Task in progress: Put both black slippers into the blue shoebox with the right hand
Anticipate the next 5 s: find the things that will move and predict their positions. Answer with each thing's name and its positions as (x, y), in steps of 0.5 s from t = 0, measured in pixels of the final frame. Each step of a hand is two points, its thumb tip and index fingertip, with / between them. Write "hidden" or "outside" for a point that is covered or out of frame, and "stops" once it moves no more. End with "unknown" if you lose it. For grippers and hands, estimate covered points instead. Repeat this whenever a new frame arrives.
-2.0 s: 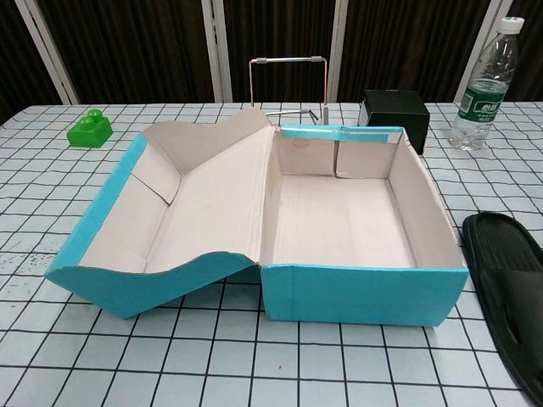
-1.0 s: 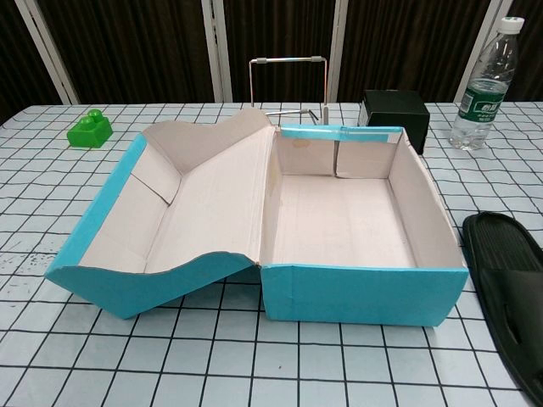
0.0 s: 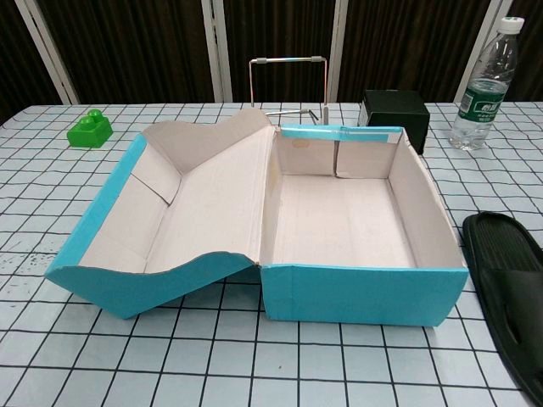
black slipper: (522, 309) (522, 309) (522, 309) (520, 307) (516, 301) (536, 216) (502, 127) (400, 127) (333, 138) (315, 138) (304, 145)
five-fingered robot hand with orange thumb tip: outside (541, 339)/(520, 246) (541, 348)/(507, 256) (541, 355)/(511, 268) (539, 352)/(512, 263) outside (526, 170)/(506, 76) (417, 150)/(397, 70) (347, 146)/(348, 81) (325, 126)/(333, 90) (311, 130)/(322, 102)

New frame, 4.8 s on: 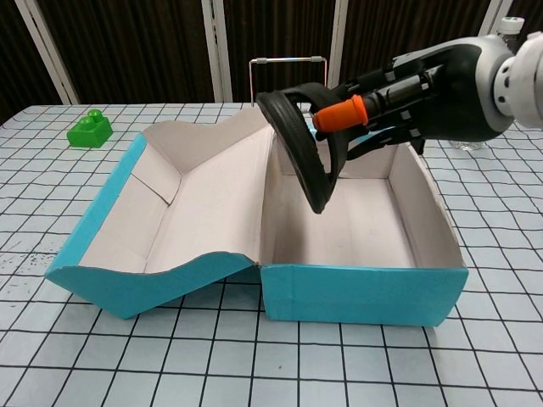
black slipper: (305, 140) (301, 153) (303, 176) (305, 191) (306, 206) (319, 208) (313, 215) (316, 210) (324, 208) stops
five-fingered robot hand with orange thumb tip: (313, 122)/(322, 97) (307, 142)/(321, 111) (309, 170)/(320, 134) (311, 187)/(323, 150) (312, 223)/(327, 174) (321, 246)/(334, 184) (319, 251)/(332, 185) (324, 237)/(331, 168) (362, 242)/(341, 168) (408, 185)/(380, 118) (436, 152)/(404, 88)

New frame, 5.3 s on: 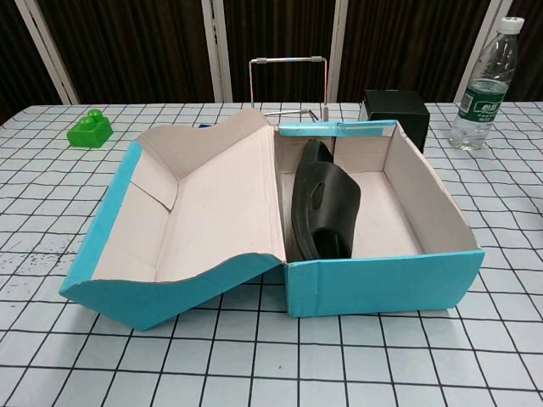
black slipper: hidden hidden hidden hidden hidden (541, 245) (541, 244) (541, 230) (539, 177) (485, 136) (413, 113)
robot's right hand: outside outside outside outside outside outside outside outside outside (528, 95) (418, 79)

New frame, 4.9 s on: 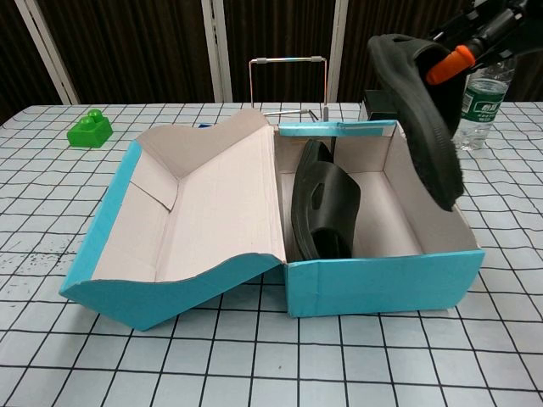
black slipper: (324, 208) (324, 208) (324, 208) (323, 212) (315, 219) (312, 221) (307, 223) (312, 224) (312, 225) (308, 225) (306, 222)
black slipper: (423, 110) (373, 125) (378, 134) (371, 166) (358, 182) (356, 187) (356, 198) (370, 210) (375, 216) (370, 215) (370, 210)
blue shoebox with hinged lid: (272, 220) (272, 220) (272, 220) (272, 223) (272, 226) (270, 228) (266, 231) (272, 231) (273, 232) (268, 232) (266, 228)
five-fingered robot hand with orange thumb tip: (428, 79)/(420, 44) (383, 103)/(376, 56) (389, 117)/(382, 63) (381, 150)/(372, 95) (362, 164)/(353, 110) (361, 169)/(350, 114) (361, 181)/(349, 127) (376, 203)/(363, 145) (383, 217)/(367, 154) (378, 216)/(362, 152) (380, 212)/(361, 145)

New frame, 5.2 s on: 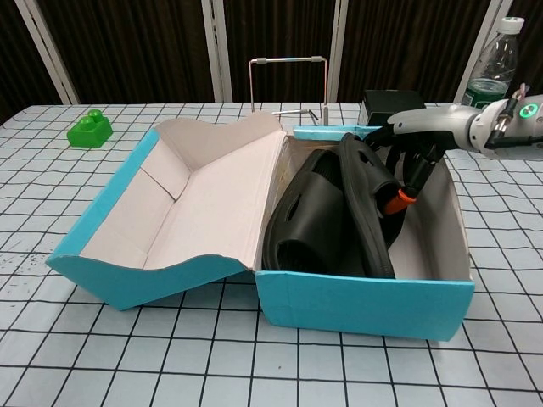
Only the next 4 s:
black slipper: (305, 220) (315, 220) (309, 228) (311, 222) (339, 242) (350, 244) stops
black slipper: (372, 209) (382, 208) (379, 215) (378, 207) (408, 237) (411, 231) stops
blue shoebox with hinged lid: (266, 225) (277, 225) (271, 232) (271, 226) (301, 248) (305, 250) stops
five-fingered robot hand with orange thumb tip: (384, 211)/(362, 142) (402, 210)/(372, 140) (395, 205)/(366, 142) (394, 193)/(360, 137) (445, 224)/(395, 165) (428, 188)/(378, 152) (449, 146)/(395, 101) (482, 73)/(448, 12) outside

